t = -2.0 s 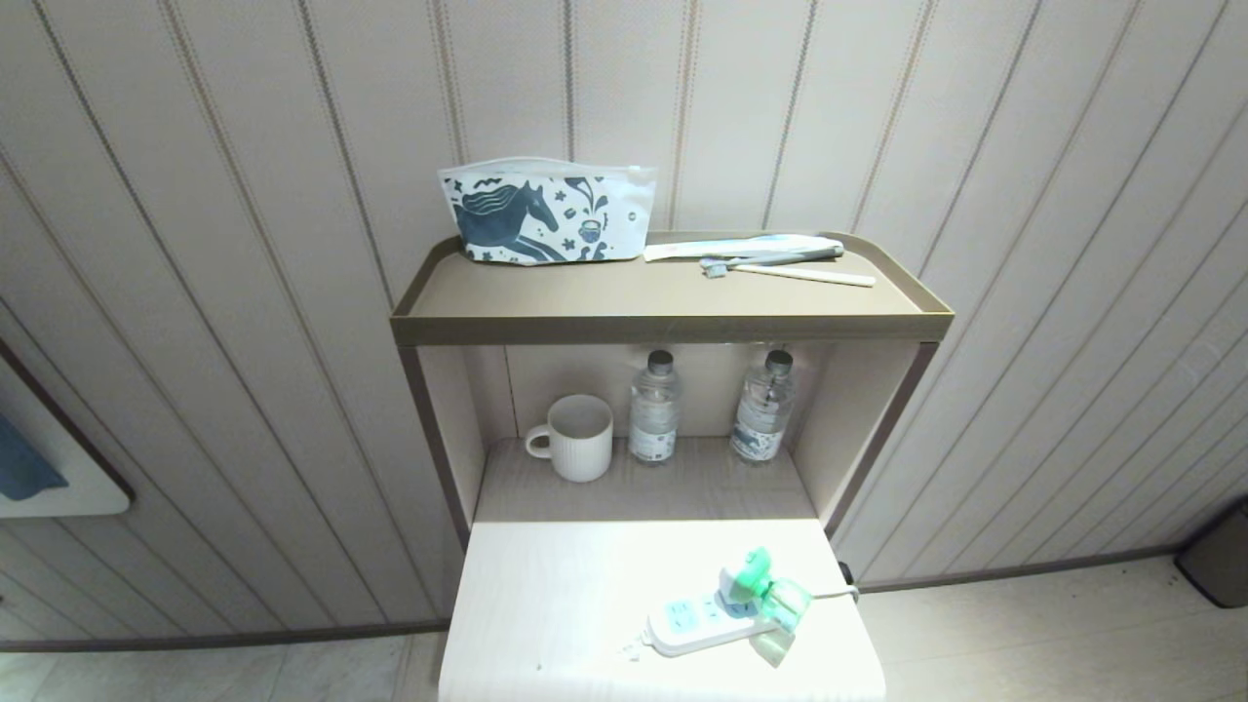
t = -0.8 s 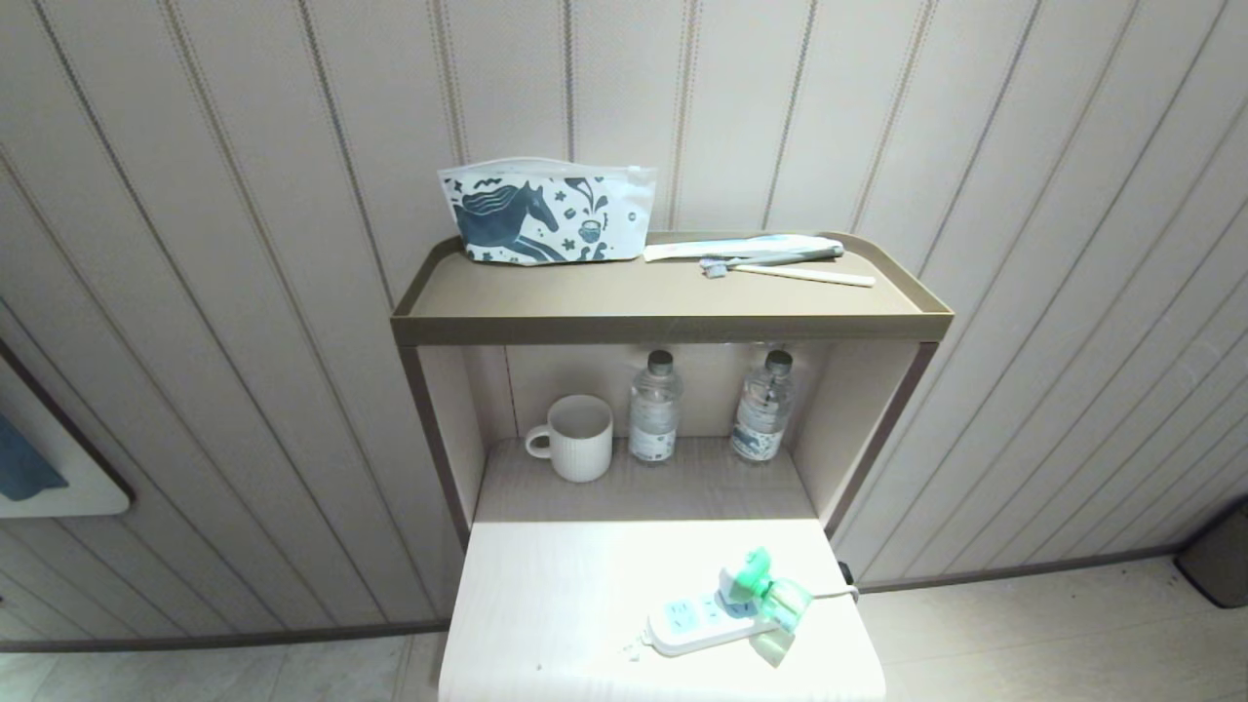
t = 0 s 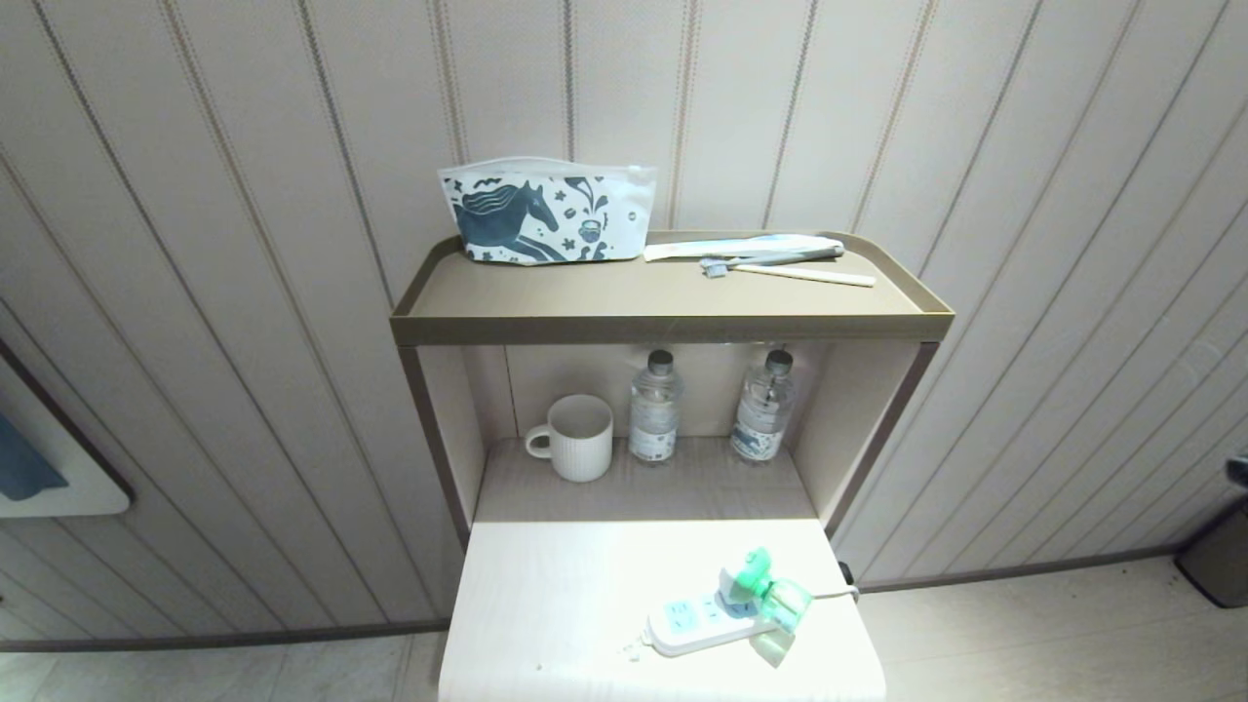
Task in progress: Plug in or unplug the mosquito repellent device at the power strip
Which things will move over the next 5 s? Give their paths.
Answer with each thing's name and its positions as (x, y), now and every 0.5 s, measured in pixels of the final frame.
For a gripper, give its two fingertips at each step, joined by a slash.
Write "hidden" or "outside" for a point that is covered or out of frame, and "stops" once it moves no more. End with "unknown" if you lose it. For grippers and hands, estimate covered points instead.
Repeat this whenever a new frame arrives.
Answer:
robot's right gripper: (1203, 462)/(1205, 461) (996, 479)/(998, 477) (893, 507)/(895, 505) (831, 514)/(833, 512) (779, 553)/(809, 506) (757, 603)/(793, 535) (730, 624)/(767, 548) (725, 627)/(763, 551) (729, 607)/(755, 555) stops

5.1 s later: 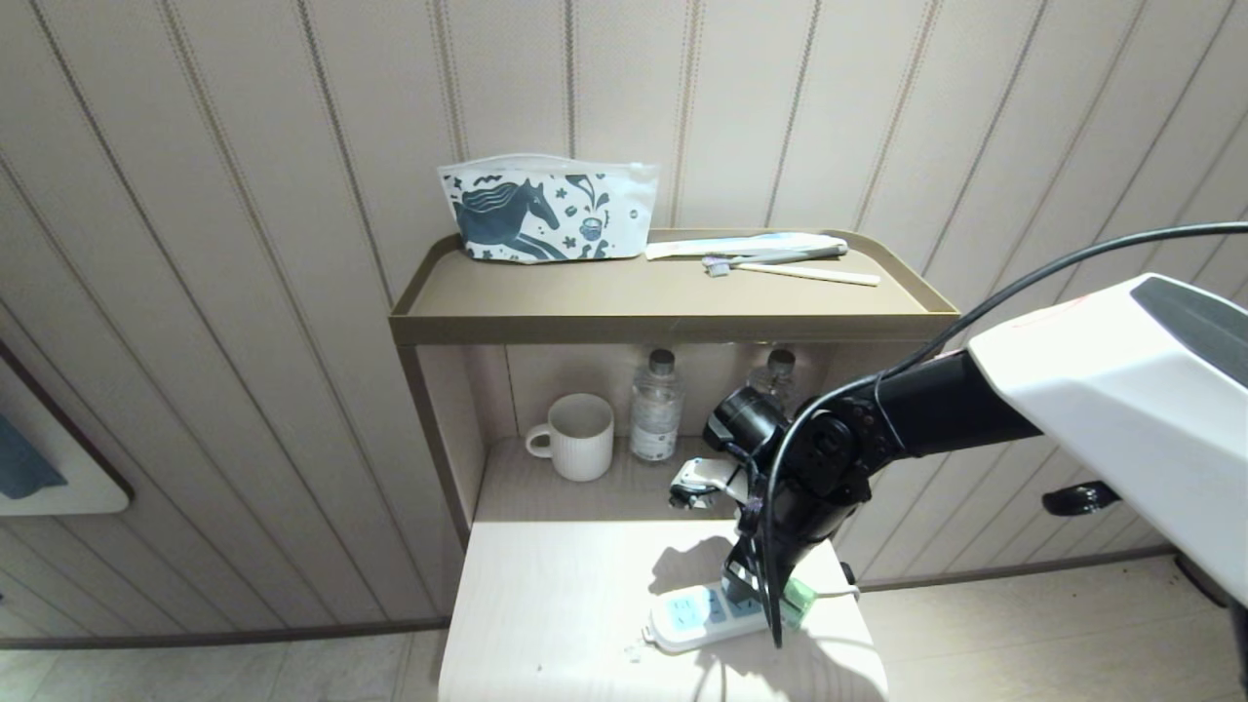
robot's left gripper: outside (204, 437)/(206, 438) (487, 495)/(489, 496) (626, 565)/(628, 566) (682, 635)/(684, 636) (711, 646)/(713, 647) (711, 651)/(713, 653) (700, 633)/(702, 634) (693, 630)/(695, 631) (695, 634)/(697, 635) (699, 639)/(701, 640)

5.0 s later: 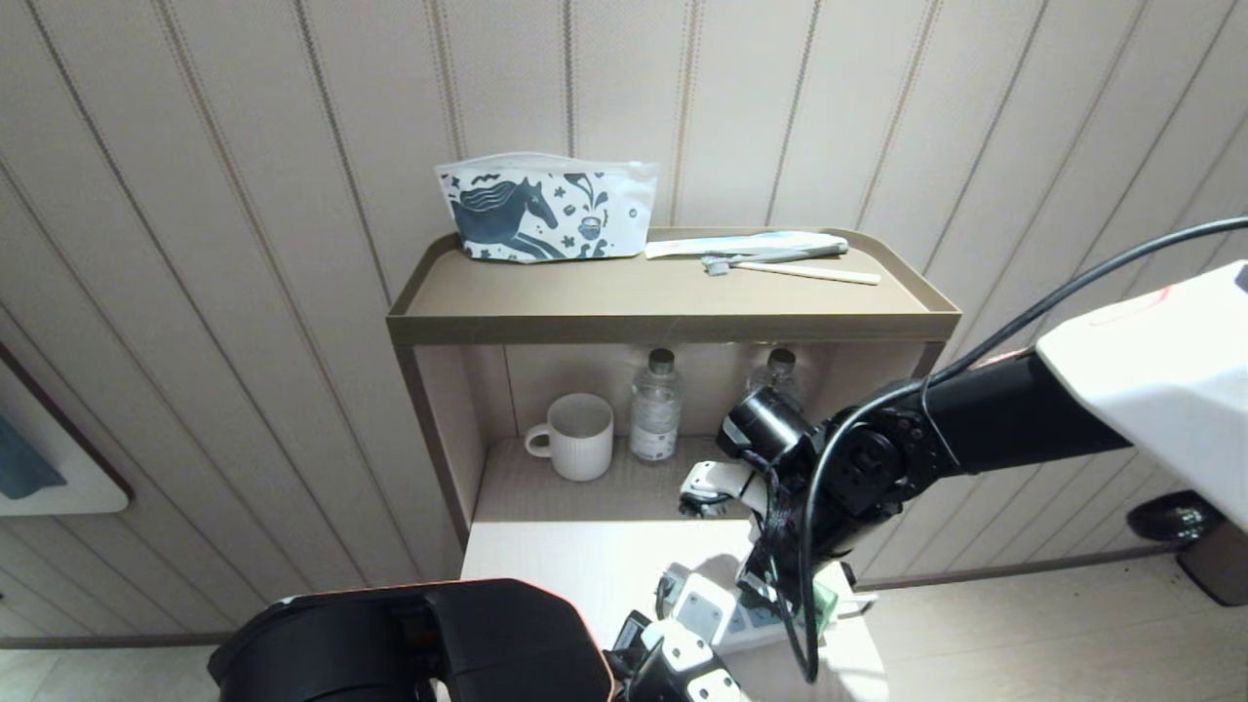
green and white mosquito repellent device: (788, 591) (776, 603) (779, 588) (790, 579) (827, 578) (863, 576) (899, 575) (930, 574) (930, 553) (923, 508) (916, 458)
robot's left gripper: (699, 639)/(701, 640) (701, 641)/(703, 642) (702, 641)/(704, 643) (707, 627)/(709, 629) (699, 525)/(701, 526) (423, 446)/(425, 447) (125, 453)/(129, 454) outside outside outside outside
robot's right gripper: (740, 605)/(760, 562) (731, 617)/(750, 574) (743, 598)/(763, 555) (745, 590)/(766, 548) (764, 578)/(786, 535) (794, 575)/(817, 528) (845, 588)/(872, 539) (880, 583)/(912, 536) (881, 560)/(919, 519) (868, 528)/(911, 494) (860, 445)/(910, 412)

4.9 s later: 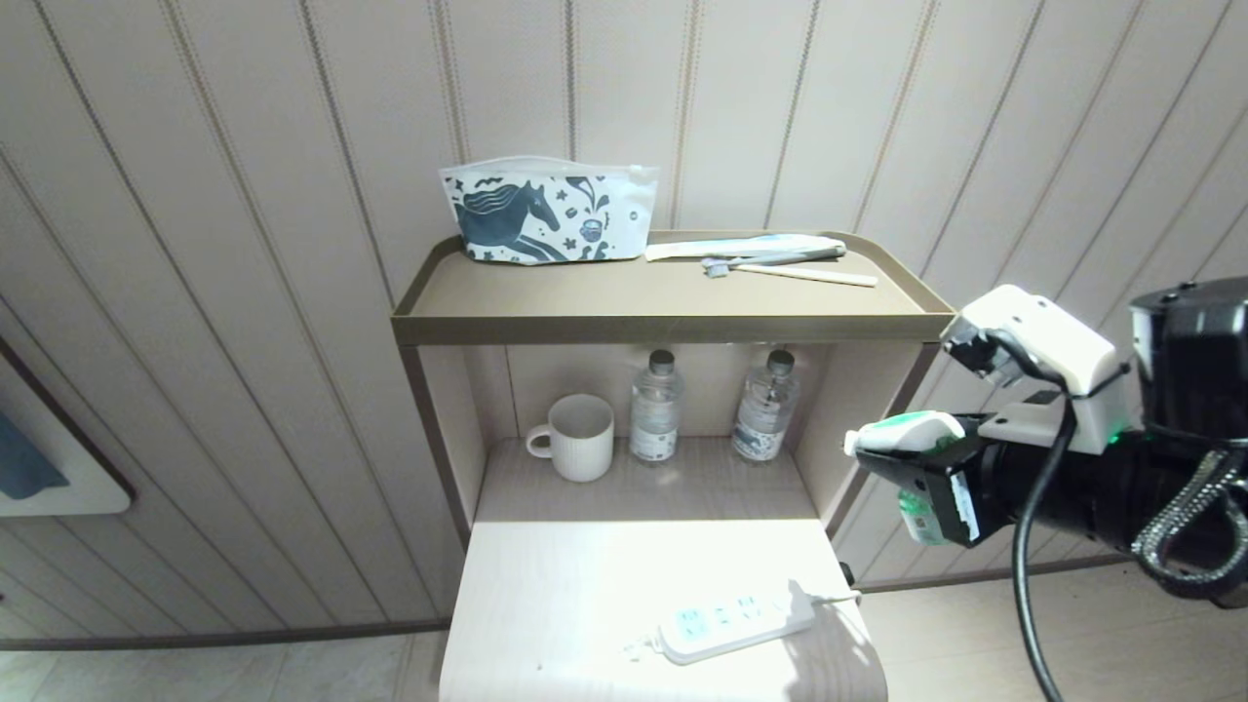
green and white mosquito repellent device: (917, 468) (915, 430) (912, 415) (907, 412) (915, 404) (919, 399) (878, 395) (735, 384) (618, 398) (584, 406) (581, 409)
white power strip: (735, 624) (735, 624) (739, 614) (745, 598) (761, 561) (775, 529) (782, 511) stops
robot's right gripper: (859, 456)/(908, 426) (861, 419)/(911, 386) (847, 400)/(897, 366) (847, 401)/(897, 366) (855, 395)/(906, 359) (864, 389)/(915, 352) (826, 378)/(879, 344) (687, 347)/(750, 327) (573, 354)/(634, 344) (552, 365)/(609, 354) (549, 375)/(604, 364)

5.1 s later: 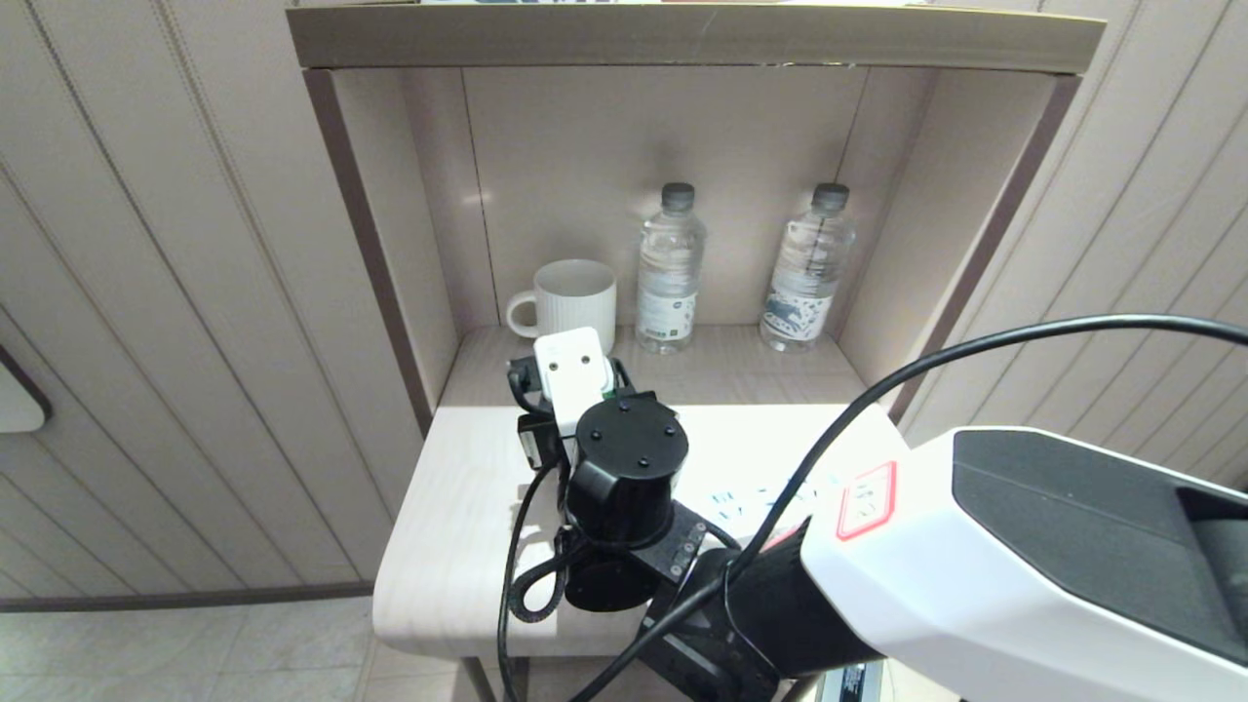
robot's right gripper: (549, 376)/(604, 365) (538, 385)/(614, 368) (532, 393)/(626, 371) (551, 410)/(655, 380) (590, 380)/(712, 348) (678, 345)/(825, 311) (762, 299)/(925, 270) (1091, 306)/(1173, 288) outside stops

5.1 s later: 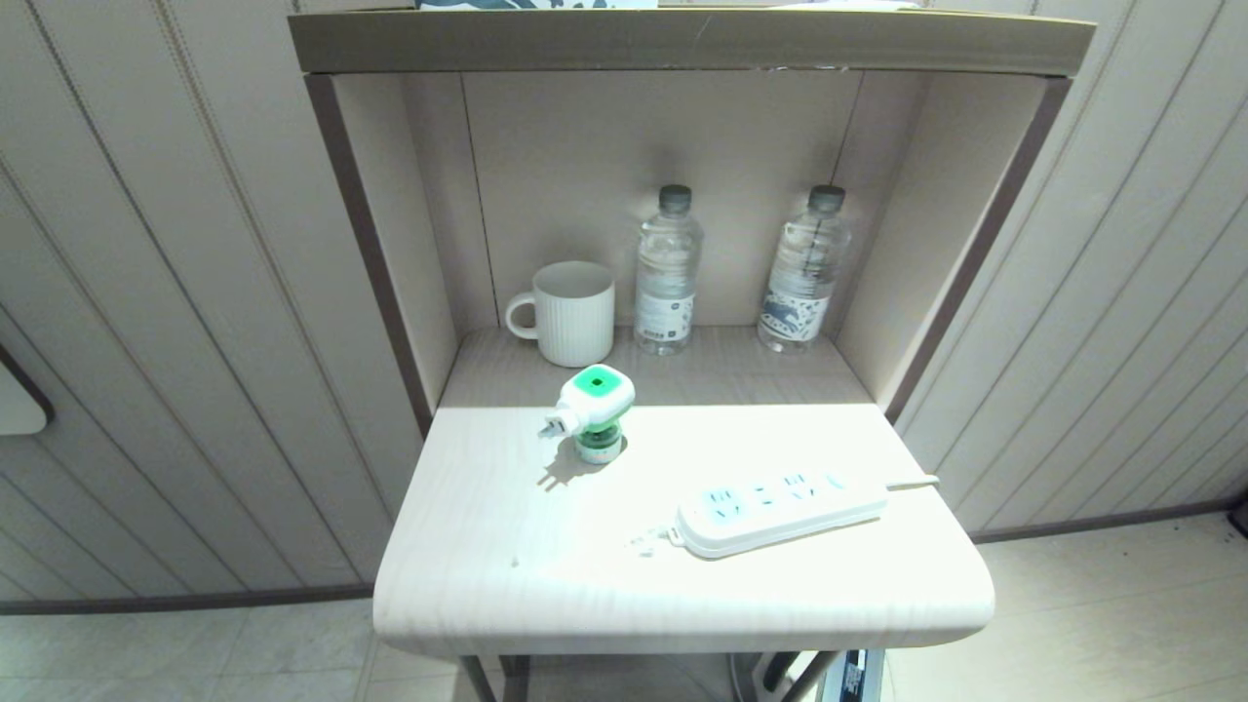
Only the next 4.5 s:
robot's right gripper: outside outside outside outside outside outside (858, 366)/(861, 366) (672, 461)/(675, 460) (613, 460)/(616, 459) (578, 462)/(581, 460)

